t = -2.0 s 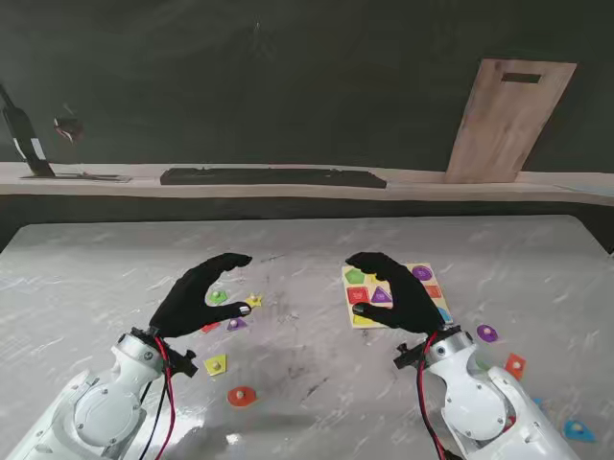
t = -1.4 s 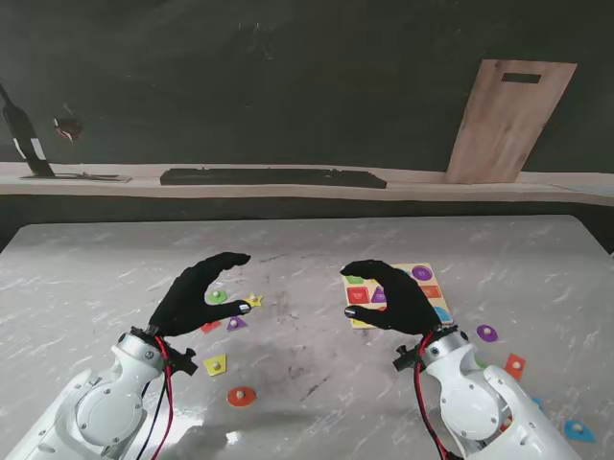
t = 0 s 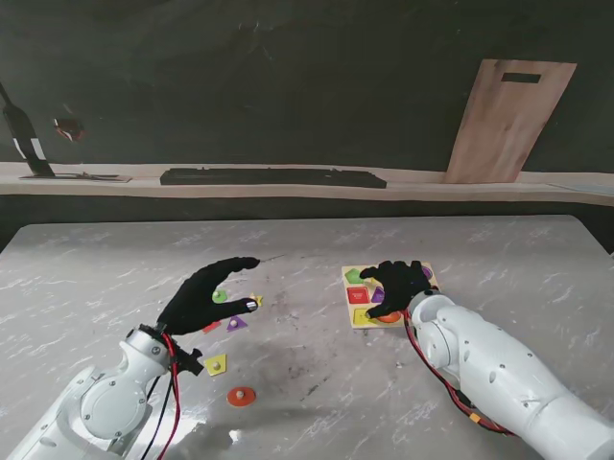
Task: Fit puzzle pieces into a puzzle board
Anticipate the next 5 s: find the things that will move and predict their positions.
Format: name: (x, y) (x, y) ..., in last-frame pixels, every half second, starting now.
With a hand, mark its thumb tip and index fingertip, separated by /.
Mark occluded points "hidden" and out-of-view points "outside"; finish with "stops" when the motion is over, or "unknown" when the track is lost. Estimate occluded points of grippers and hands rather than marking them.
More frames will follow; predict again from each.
wooden shape puzzle board: (394, 295) (394, 295) (391, 298) (380, 319) (368, 330) (361, 339) stops
left hand: (256, 305)/(259, 262) (257, 304)/(260, 262) (256, 300)/(260, 262) (255, 299)/(260, 262) (255, 300)/(260, 262) (256, 302)/(260, 265) (267, 302)/(263, 267) (296, 324)/(294, 291) (308, 333)/(310, 304) (313, 335)/(317, 308) (308, 339)/(318, 313)
right hand: (367, 314)/(361, 276) (363, 310)/(356, 277) (352, 313)/(342, 284) (327, 334)/(316, 310) (296, 364)/(289, 331) (287, 360)/(284, 326) (306, 339)/(296, 298) (373, 348)/(355, 306) (402, 353)/(385, 311) (402, 350)/(387, 311) (396, 352)/(385, 318)

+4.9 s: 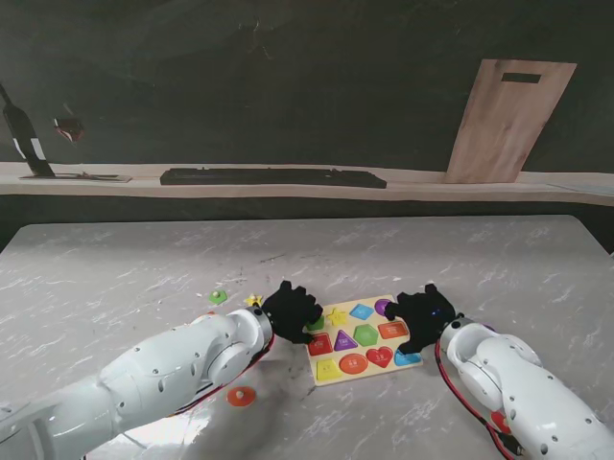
wooden shape puzzle board: (361, 339) (351, 343) (329, 350) (313, 357) (310, 361) stops
left hand: (312, 339)/(320, 312) (291, 338)/(308, 318) (272, 341)/(287, 322) (258, 345)/(272, 326) (262, 345)/(268, 326) (271, 337)/(271, 319) (282, 313)/(278, 290) (282, 299)/(280, 267) (280, 304)/(279, 268) (287, 305)/(287, 271) (289, 305)/(288, 273)
right hand: (400, 350)/(389, 315) (380, 361)/(371, 333) (355, 371)/(348, 341) (337, 381)/(332, 351) (334, 383)/(330, 355) (332, 376)/(329, 350) (344, 361)/(338, 330) (384, 362)/(373, 323) (460, 383)/(448, 350) (536, 407)/(521, 376) (568, 428)/(558, 396)

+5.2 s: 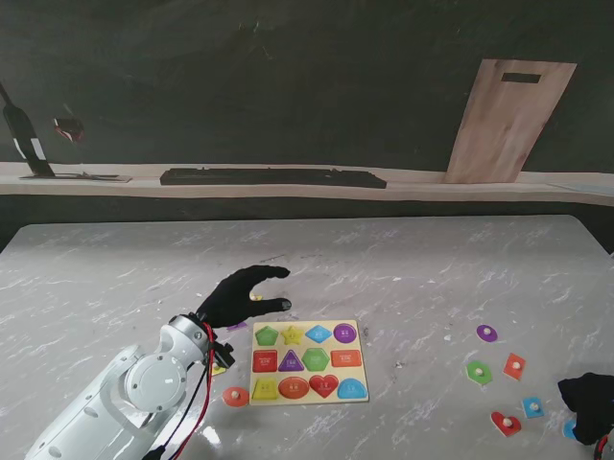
blue semicircle piece: (579, 431) (579, 431) (578, 430) (577, 428) (577, 427) (578, 429) (578, 421) (498, 372) (406, 360) (364, 370) (357, 382)
left hand: (290, 305)/(289, 273) (291, 305)/(290, 274) (290, 305)/(289, 274) (290, 305)/(289, 275) (289, 304)/(289, 275) (289, 304)/(288, 275) (289, 303)/(287, 275) (284, 301)/(283, 273) (278, 298)/(277, 270) (273, 296)/(272, 267) (274, 296)/(273, 267)
right hand: (579, 435)/(571, 403) (581, 441)/(574, 411) (579, 439)/(573, 412) (576, 436)/(572, 414) (575, 434)/(572, 416) (577, 435)/(574, 418) (579, 428)/(575, 411) (502, 377)/(494, 361) (406, 361)/(401, 349) (364, 373)/(357, 360) (359, 385)/(351, 371)

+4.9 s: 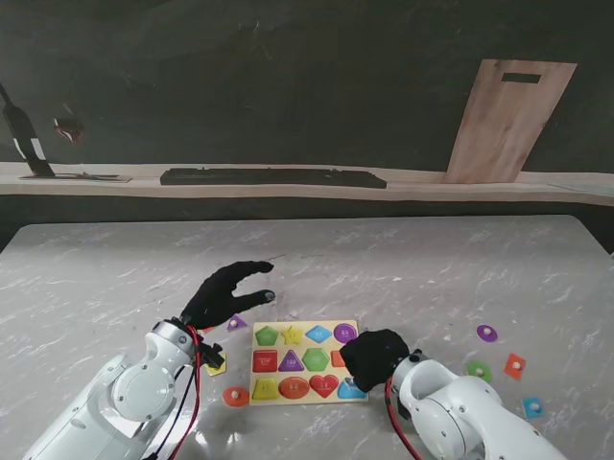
right hand: (359, 384)/(351, 371) (360, 387)/(352, 374) (357, 387)/(350, 374) (357, 390)/(350, 376) (357, 391)/(350, 377) (356, 391)/(348, 376) (357, 391)/(346, 374) (358, 390)/(343, 372) (363, 391)/(346, 364) (383, 386)/(366, 356) (436, 397)/(420, 365)

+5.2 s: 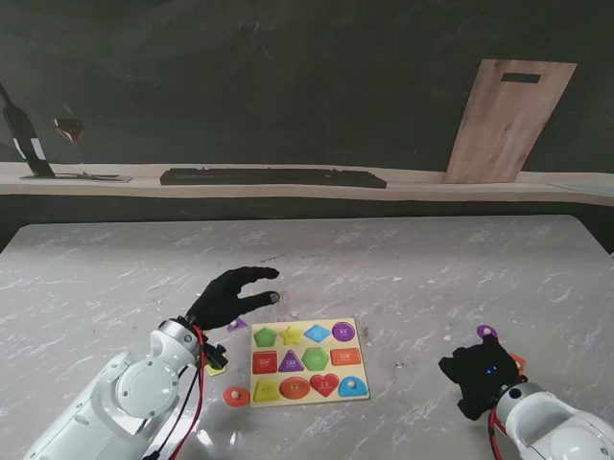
right hand: (462, 406)/(446, 372) (496, 420)/(484, 383) (506, 429)/(494, 395) (505, 429)/(493, 397) (503, 427)/(494, 400) (504, 429)/(498, 407) (501, 428)/(496, 408) (494, 424)/(489, 403) (493, 422)/(485, 394) (500, 426)/(491, 397) (503, 430)/(496, 403)

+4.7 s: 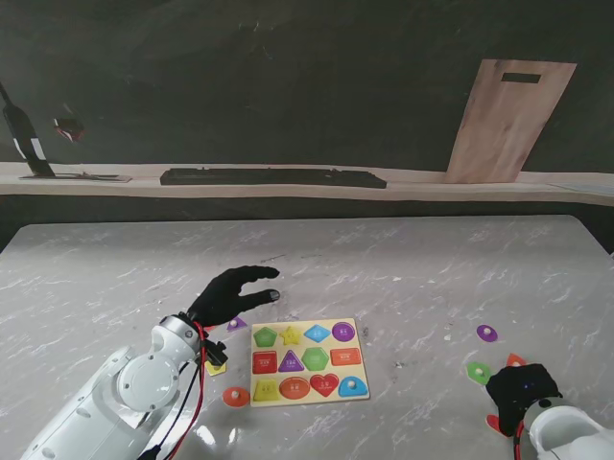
red heart piece: (501, 425) (501, 425) (501, 425) (505, 428) (456, 400) (374, 381) (333, 378) (325, 383) stops
left hand: (278, 295)/(278, 273) (279, 295)/(278, 273) (279, 295)/(279, 274) (279, 295)/(279, 274) (275, 295)/(275, 273) (268, 292)/(269, 270) stops
right hand: (504, 429)/(495, 401) (503, 431)/(496, 405) (500, 431)/(496, 411) (503, 433)/(500, 415) (459, 404)/(454, 387) (377, 383)/(371, 367) (336, 378)/(330, 361) (329, 380)/(323, 364) (327, 381)/(321, 364) (326, 384)/(320, 364) (319, 388)/(322, 364)

